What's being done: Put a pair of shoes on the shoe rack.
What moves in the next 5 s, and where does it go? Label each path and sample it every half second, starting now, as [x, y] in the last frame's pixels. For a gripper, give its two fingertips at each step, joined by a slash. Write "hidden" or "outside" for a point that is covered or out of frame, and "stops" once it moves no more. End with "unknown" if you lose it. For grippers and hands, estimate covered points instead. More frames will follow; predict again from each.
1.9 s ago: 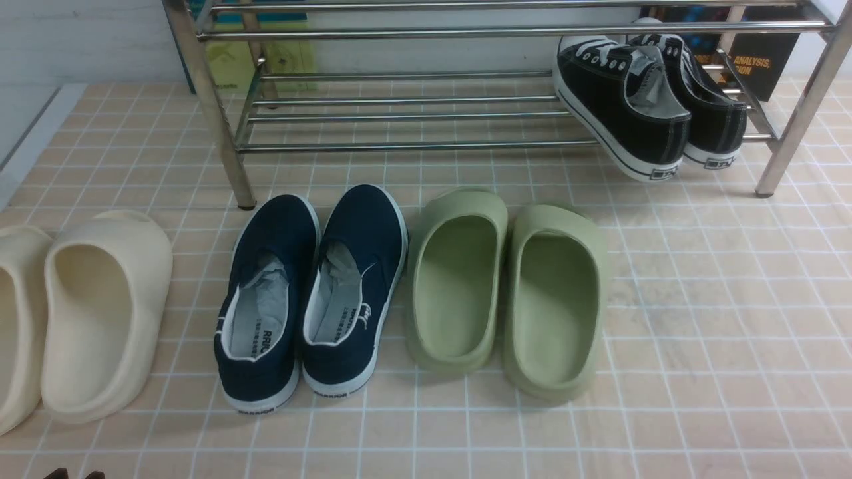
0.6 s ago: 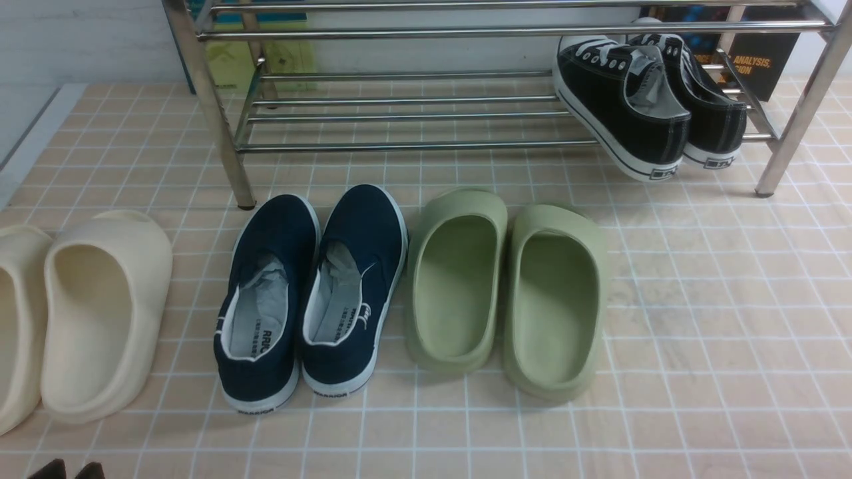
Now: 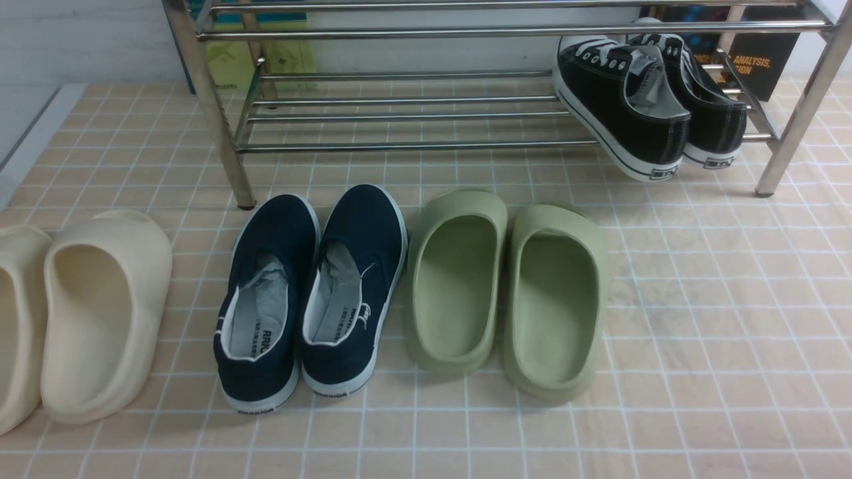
navy slip-on shoe: [266, 303] [266, 303] [266, 303] [266, 303] [272, 263] [299, 167] [319, 111] [320, 107] [320, 105] [322, 98] [324, 92]
robot's left gripper: outside outside [161, 299]/[163, 299] [220, 321]/[261, 317] [237, 274]/[242, 274] [274, 166]/[278, 166] [312, 117]/[316, 116] [299, 109]/[332, 98] [239, 113]/[281, 112] [318, 145]/[318, 145] [315, 120]/[315, 120]

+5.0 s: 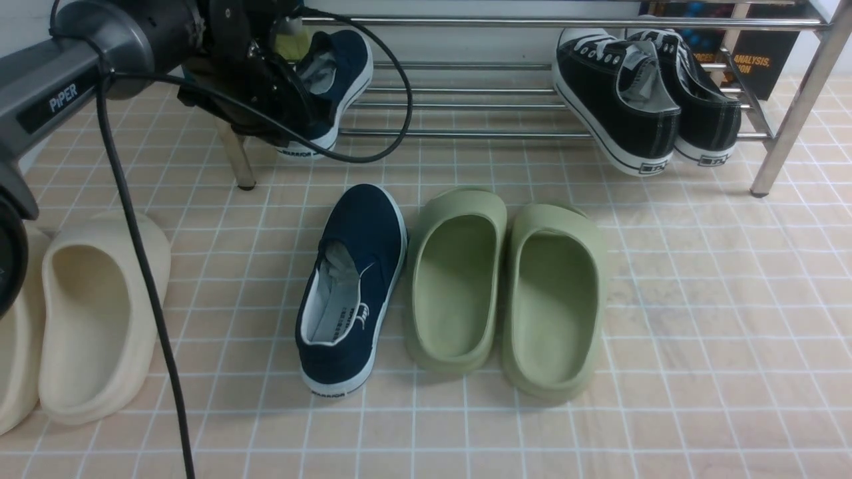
navy slip-on shoe: [353, 290] [353, 290] [353, 290] [360, 264] [377, 198] [395, 132] [404, 101] [405, 102] [403, 106] [404, 102] [402, 94]
robot's left gripper: [315, 120]/[315, 120] [305, 120]/[328, 122] [293, 179]/[329, 183] [339, 274]/[359, 280] [367, 189]/[370, 190] [412, 72]/[415, 72] [421, 68]/[424, 67] [404, 59]/[433, 58] [398, 78]/[409, 78] [421, 156]/[421, 156] [418, 112]/[418, 112]

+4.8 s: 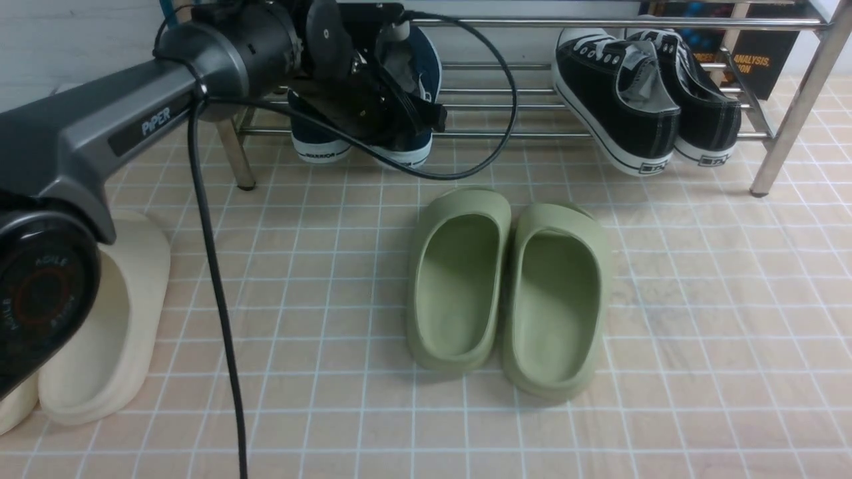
robot's left gripper: [426, 126]/[426, 126] [410, 110]/[410, 110] [390, 128]/[391, 128] [352, 115]/[354, 115] [280, 10]/[283, 11] outside [123, 322]/[127, 323] [111, 391]/[116, 392] [74, 460]/[80, 461] stops

